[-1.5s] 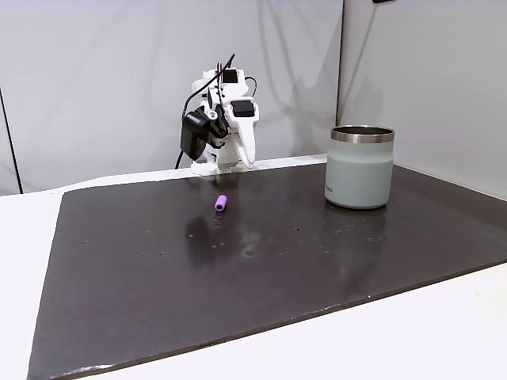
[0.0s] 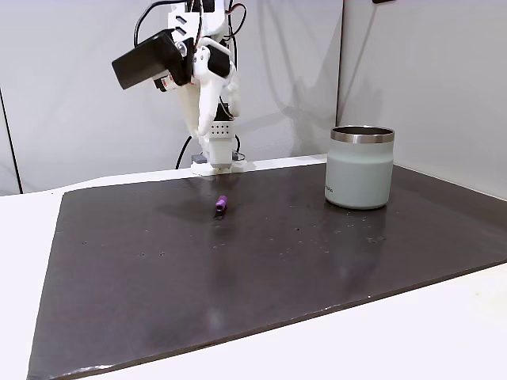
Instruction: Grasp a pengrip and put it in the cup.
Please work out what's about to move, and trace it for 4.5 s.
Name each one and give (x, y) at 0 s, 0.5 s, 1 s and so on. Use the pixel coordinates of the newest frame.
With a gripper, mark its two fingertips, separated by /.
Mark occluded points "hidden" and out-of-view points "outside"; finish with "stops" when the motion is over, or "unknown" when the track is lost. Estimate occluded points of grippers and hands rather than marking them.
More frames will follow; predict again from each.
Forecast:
purple pen grip: (221, 203) (221, 203) (221, 203) (218, 203) (215, 203) (212, 203) (255, 153) (299, 106) (356, 89) (368, 108)
white robot gripper: (195, 139)/(201, 135) (197, 164)/(217, 162) (200, 190)/(232, 189) (202, 199)/(230, 199) (203, 204)/(224, 203) (205, 209)/(218, 208) (248, 160)/(262, 158) (292, 110)/(306, 108) (349, 94)/(364, 90) (360, 107)/(378, 100)

